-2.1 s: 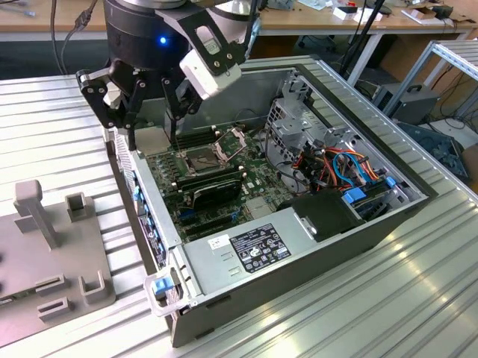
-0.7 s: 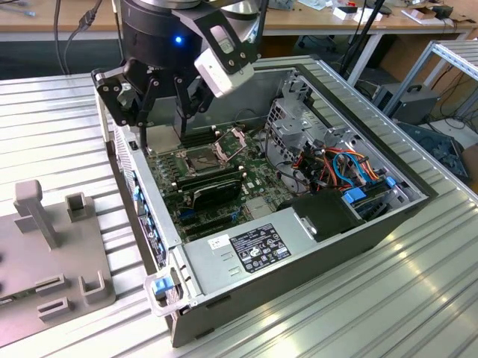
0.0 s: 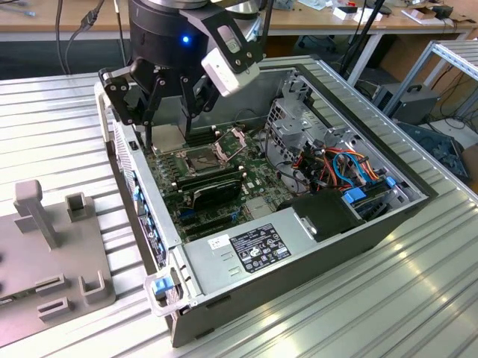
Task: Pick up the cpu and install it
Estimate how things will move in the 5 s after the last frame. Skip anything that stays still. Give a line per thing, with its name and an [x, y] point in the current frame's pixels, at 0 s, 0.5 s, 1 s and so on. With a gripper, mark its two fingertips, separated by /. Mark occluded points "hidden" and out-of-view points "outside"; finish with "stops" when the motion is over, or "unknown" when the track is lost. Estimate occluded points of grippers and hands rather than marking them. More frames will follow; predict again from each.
square silver CPU: [168, 138] [171, 138] [175, 137] [180, 136] [184, 135] [187, 135] [189, 134] [192, 134] [195, 133] [197, 133] [200, 133]
gripper: [182, 136]/[150, 143] [185, 135]/[153, 142] [188, 134]/[157, 141] [192, 134]/[161, 140] [196, 133]/[165, 140] [198, 132]/[168, 139] [201, 132]/[171, 138] [204, 131]/[174, 138] [206, 131]/[176, 137] [209, 130]/[179, 137] [211, 130]/[182, 136]

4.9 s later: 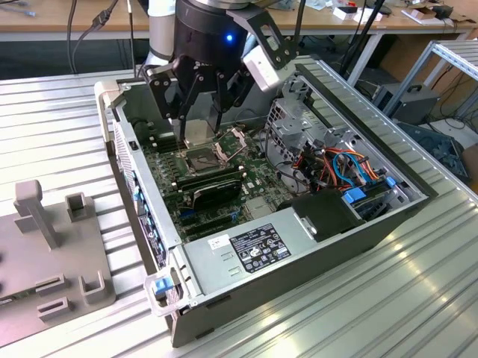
square silver CPU: [199, 133] [201, 132] [203, 132] [204, 132] [205, 131] [207, 131] [208, 131] [209, 131] stops
gripper: [210, 130]/[181, 136] [213, 129]/[184, 136] [214, 129]/[185, 135] [215, 129]/[186, 135] [216, 129]/[188, 135] [218, 128]/[189, 135] [219, 128]/[190, 134] [219, 128]/[191, 134] stops

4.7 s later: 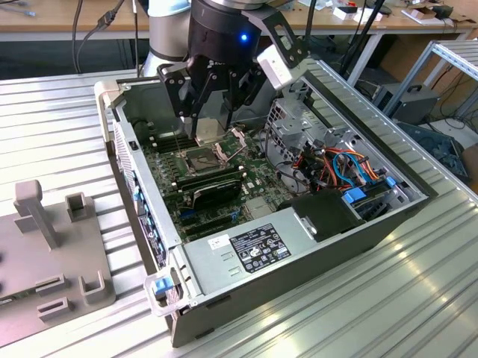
square silver CPU: [210, 131] [214, 130] [218, 129] [222, 128] [226, 128] [230, 127] [235, 126] [240, 125] [244, 125] [248, 124] [250, 124]
gripper: [221, 128]/[192, 134] [224, 127]/[196, 133] [229, 126]/[201, 132] [232, 126]/[205, 132] [235, 125]/[208, 131] [239, 124]/[213, 130] [243, 124]/[217, 129] [248, 123]/[222, 128] [254, 122]/[229, 127] [259, 121]/[234, 127] [259, 121]/[234, 126]

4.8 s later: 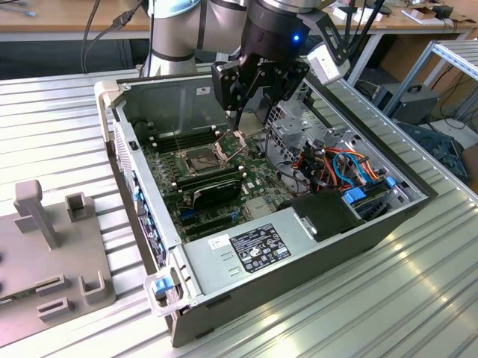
square silver CPU: [250, 124] [248, 124] [247, 124] [243, 125] [238, 126] [235, 126] [231, 125] [228, 124] [225, 122] [222, 121] [219, 122]
gripper: [259, 121]/[234, 127] [258, 120]/[233, 125] [255, 120]/[231, 125] [251, 123]/[227, 128] [247, 124]/[223, 129] [243, 123]/[220, 128] [240, 122]/[217, 127] [237, 121]/[215, 126] [233, 118]/[211, 122] [231, 117]/[209, 122] [227, 119]/[206, 123]

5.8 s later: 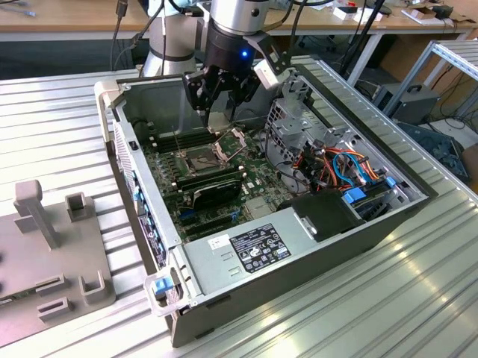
square silver CPU: [219, 122] [217, 123] [215, 124] [212, 126] [210, 127] stops
gripper: [227, 118]/[205, 123] [227, 118]/[205, 123] [226, 121]/[204, 126] [219, 124]/[198, 128] [219, 124]/[198, 129] stops

